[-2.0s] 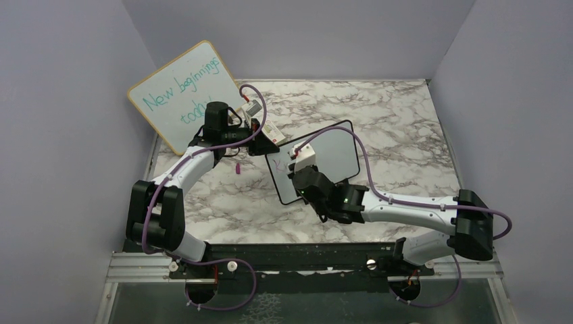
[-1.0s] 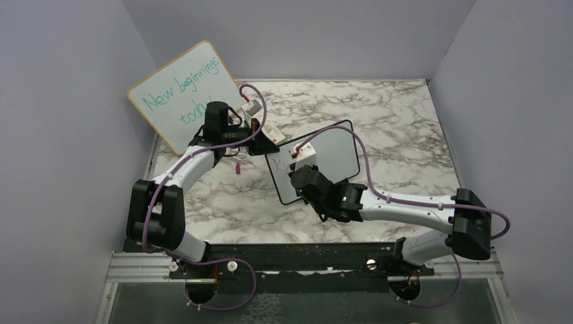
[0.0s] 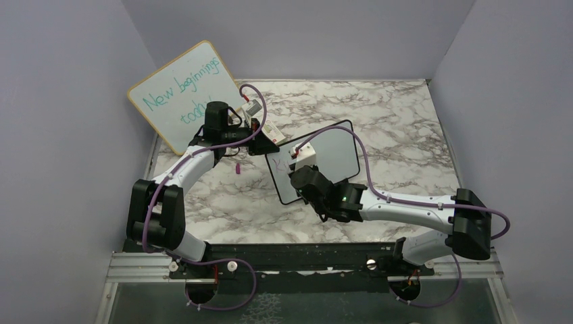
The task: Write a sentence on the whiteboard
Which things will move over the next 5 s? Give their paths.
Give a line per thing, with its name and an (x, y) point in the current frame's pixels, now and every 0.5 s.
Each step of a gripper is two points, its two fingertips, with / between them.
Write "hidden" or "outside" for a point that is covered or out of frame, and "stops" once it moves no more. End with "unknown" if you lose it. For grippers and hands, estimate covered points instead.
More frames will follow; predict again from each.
white marker pen: (294, 167) (294, 166) (296, 166) (298, 166) (300, 166) (303, 164) stops
robot's right gripper: (295, 173)/(298, 172) (296, 169)/(298, 168) (300, 169)/(302, 168) (301, 173)/(303, 172) (302, 173)/(305, 171) (304, 169)/(307, 168) (306, 166)/(309, 165) (306, 166)/(309, 165) (304, 165)/(306, 164) (303, 169)/(305, 168) (306, 171)/(308, 170)

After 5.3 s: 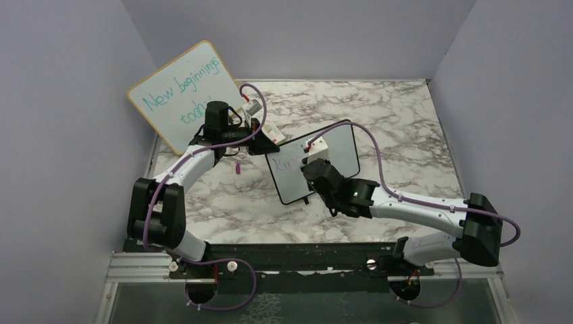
robot's right gripper: (308, 168)/(311, 167) (307, 162)/(309, 161) (308, 157)/(310, 156) (305, 154)/(308, 153) (304, 156)/(307, 155) (306, 160)/(309, 159) (306, 164)/(309, 163) (308, 167)/(311, 166) (311, 170)/(314, 169) (311, 165)/(313, 164) (310, 163)/(312, 162)

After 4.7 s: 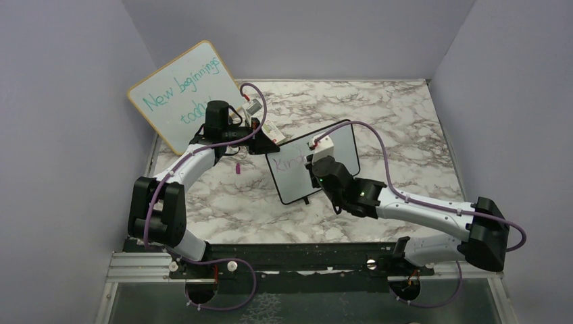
robot's right gripper: (310, 165)/(312, 163) (310, 163)/(312, 162) (310, 164)/(313, 163) (311, 167)/(314, 166) (312, 168)/(314, 167) (312, 166)/(314, 165) (312, 162)/(314, 161) (315, 162)/(317, 161) (318, 166)/(320, 165) (321, 160)/(324, 159) (318, 161)/(320, 160)

